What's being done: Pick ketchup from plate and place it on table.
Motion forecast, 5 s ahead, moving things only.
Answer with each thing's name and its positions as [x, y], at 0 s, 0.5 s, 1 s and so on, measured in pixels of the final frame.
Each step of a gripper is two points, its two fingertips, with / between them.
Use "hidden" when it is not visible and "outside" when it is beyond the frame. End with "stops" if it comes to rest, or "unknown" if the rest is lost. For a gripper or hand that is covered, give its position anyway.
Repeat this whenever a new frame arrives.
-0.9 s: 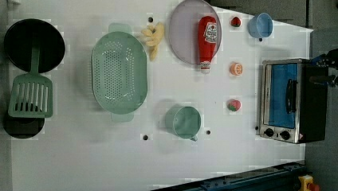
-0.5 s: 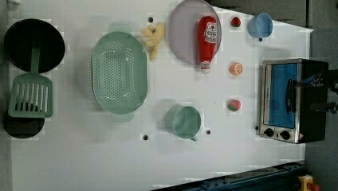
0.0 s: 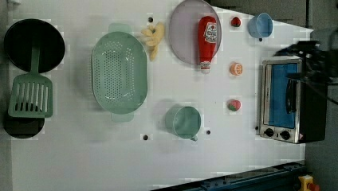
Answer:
red ketchup bottle: [208, 41] [208, 41] [208, 41] [208, 40] [208, 37] [210, 37] [223, 41] [251, 44] [271, 62] [244, 94] [223, 100]
black robot gripper: [273, 55]/[286, 76] [235, 50]/[250, 62] [211, 46]/[227, 54] [205, 42]/[218, 48] [202, 38]/[212, 42] [200, 38]/[209, 41] [213, 42]/[222, 45] [241, 45]/[250, 48] [260, 63]/[269, 65] [235, 93]/[244, 95] [222, 98]/[234, 104]

